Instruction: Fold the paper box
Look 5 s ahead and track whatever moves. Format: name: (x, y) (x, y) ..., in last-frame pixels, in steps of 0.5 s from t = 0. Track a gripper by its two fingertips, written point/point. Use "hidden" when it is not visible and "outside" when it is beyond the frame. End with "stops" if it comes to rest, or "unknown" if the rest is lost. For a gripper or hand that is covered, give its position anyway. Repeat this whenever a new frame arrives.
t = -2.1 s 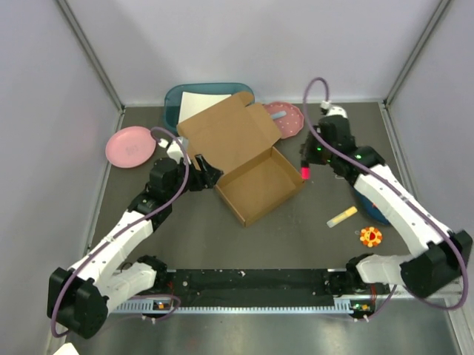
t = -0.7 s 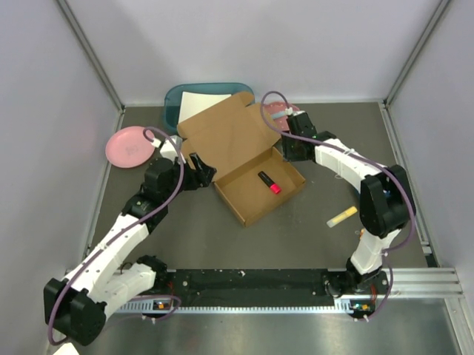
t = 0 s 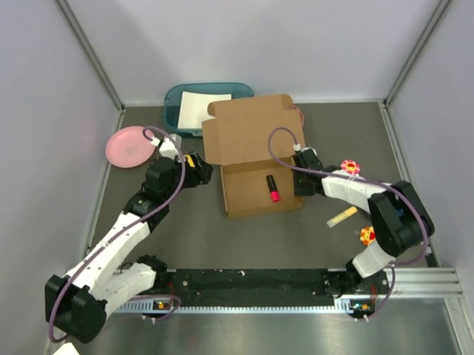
brown cardboard box: (256, 155) (264, 159) (259, 164) (257, 166) (256, 166) (256, 168) (257, 174) (258, 179) stops
pink and black highlighter: (273, 188) (277, 195) (273, 199) (272, 200) (271, 201) (270, 203) (269, 211) (268, 220) stops
robot's left gripper: (195, 169)/(212, 166) (195, 149)/(212, 145) (196, 138)/(211, 134) (206, 136)/(217, 133) (203, 135)/(207, 133) (210, 138)/(210, 138) (220, 136)/(220, 136) (220, 141)/(220, 141) stops
robot's right gripper: (296, 192)/(299, 192) (301, 206)/(303, 206) (298, 208)/(300, 208) (297, 209)/(299, 209) (296, 209)/(298, 209) (293, 207)/(301, 207) (316, 157)/(328, 160) (311, 154)/(321, 155) (310, 151)/(319, 152) (304, 143)/(312, 143) (304, 145)/(309, 145)

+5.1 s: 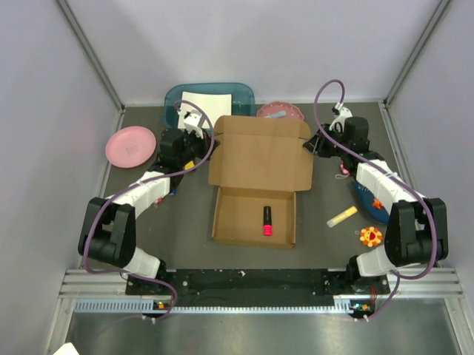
brown cardboard box: (258, 180) (257, 185) (260, 191) (260, 196) (259, 200) (260, 200) (260, 200) (260, 201) (259, 202) stops
pink and black highlighter: (267, 221) (267, 225) (271, 231) (271, 235) (272, 239) (271, 241) (270, 242) (270, 243) (270, 243) (270, 243) (266, 244)
robot's left gripper: (218, 142)/(218, 142) (217, 145)/(217, 145) (220, 154)/(220, 154) (218, 161)/(218, 161) (211, 164)/(216, 164) (199, 161)/(218, 164) (202, 165)/(219, 171) (206, 163)/(220, 168) (205, 162)/(216, 166) (213, 168)/(218, 169) (217, 169)/(217, 169)
robot's right gripper: (305, 145)/(308, 145) (302, 148)/(302, 148) (307, 156)/(307, 156) (305, 160)/(305, 160) (305, 164)/(305, 164) (307, 165)/(307, 165) (309, 167)/(309, 167) (308, 168)/(308, 168) (307, 168)/(307, 168) (306, 168)/(306, 168) (302, 170)/(311, 169)

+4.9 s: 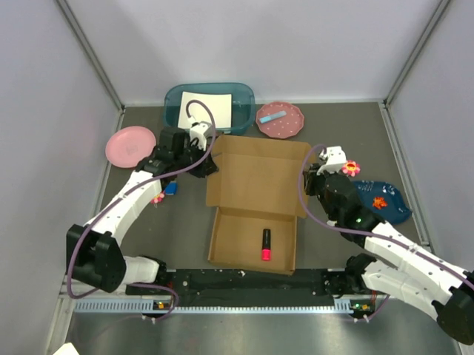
brown cardboard box: (257, 203) (255, 202) (253, 201) (253, 201) (256, 199) (266, 193) (271, 193) (272, 197) (273, 203) (275, 208) (279, 211)
pink and black highlighter: (266, 244) (264, 243) (262, 241) (262, 241) (266, 238) (277, 226) (281, 221) (282, 222) (283, 223) (285, 221) (293, 197)
robot's left gripper: (217, 169)/(217, 169) (213, 169)/(213, 169) (213, 168)/(213, 168) (212, 169)/(212, 169) (215, 171)/(215, 171) (227, 167)/(227, 167) (230, 165)/(230, 165) (230, 172)/(230, 172) (230, 178)/(230, 178) (232, 187)/(232, 187) (235, 199)/(235, 199)
robot's right gripper: (305, 170)/(308, 169) (302, 166)/(318, 163) (295, 181)/(307, 179) (298, 178)/(303, 177) (303, 174)/(303, 174) (313, 163)/(313, 163) (315, 167)/(315, 167) (314, 171)/(314, 171) (315, 178)/(315, 178) (316, 181)/(316, 181) (315, 192)/(317, 194)

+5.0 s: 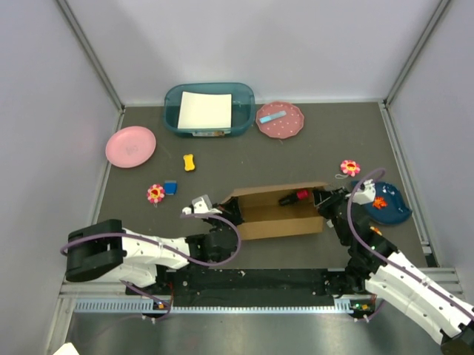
brown cardboard box: (278, 211) (274, 214) (268, 217) (264, 220) (262, 219) (258, 217) stops
robot's left gripper: (235, 199)/(235, 199) (232, 203)/(232, 203) (228, 207)/(228, 207) (221, 217)/(222, 217) (216, 222)/(229, 224) (212, 228)/(234, 230) (208, 229)/(229, 233) (186, 209)/(207, 211) (200, 203)/(222, 207) (206, 202)/(227, 204) (210, 212)/(229, 214)
robot's right gripper: (315, 191)/(316, 192) (320, 209)/(328, 213) (349, 189)/(358, 194) (328, 177)/(339, 180) (310, 188)/(320, 189) (308, 185)/(319, 185) (306, 183)/(318, 184) (288, 200)/(297, 199) (283, 216)/(290, 215) (291, 213)/(303, 213) (287, 234)/(299, 235)

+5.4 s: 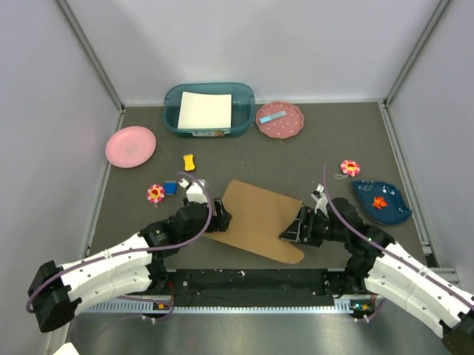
brown cardboard box: (257, 221) (256, 223) (256, 224) (256, 225) (256, 226) (257, 225) (260, 206) (256, 203) (259, 201) stops
robot's left gripper: (211, 214)/(230, 215) (211, 215)/(229, 217) (212, 218)/(230, 220) (211, 220)/(230, 220) (208, 207)/(230, 209) (219, 212)/(236, 213) (219, 206)/(232, 203) (212, 201)/(230, 198) (221, 201)/(235, 199) (215, 201)/(232, 200) (215, 204)/(231, 203)
robot's right gripper: (280, 236)/(291, 239) (285, 229)/(297, 231) (284, 231)/(286, 231) (286, 239)/(290, 239) (292, 230)/(306, 233) (289, 227)/(301, 231) (287, 196)/(295, 199) (282, 189)/(291, 191) (289, 194)/(296, 197) (291, 200)/(301, 203) (291, 200)/(301, 203)

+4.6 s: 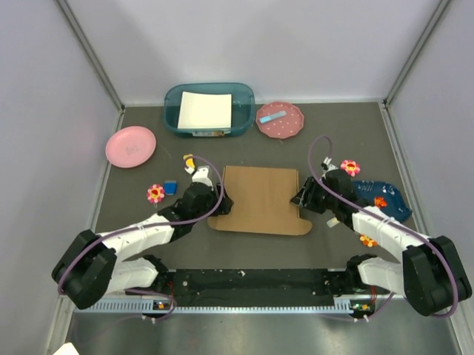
robot's left gripper: (216, 203)/(232, 202) (211, 205)/(229, 203) (198, 192)/(212, 187) (212, 201)/(214, 200) (218, 204)/(219, 204) (218, 201)/(219, 201) (218, 201)/(219, 201) (219, 194)/(220, 194) (218, 190)/(219, 190) stops
robot's right gripper: (292, 200)/(300, 203) (292, 199)/(302, 202) (310, 186)/(310, 186) (305, 206)/(305, 206) (300, 205)/(300, 205) (302, 204)/(302, 204) (305, 195)/(305, 195) (307, 191)/(307, 191) (307, 195)/(307, 195) (306, 196)/(307, 196) (303, 186)/(305, 188)

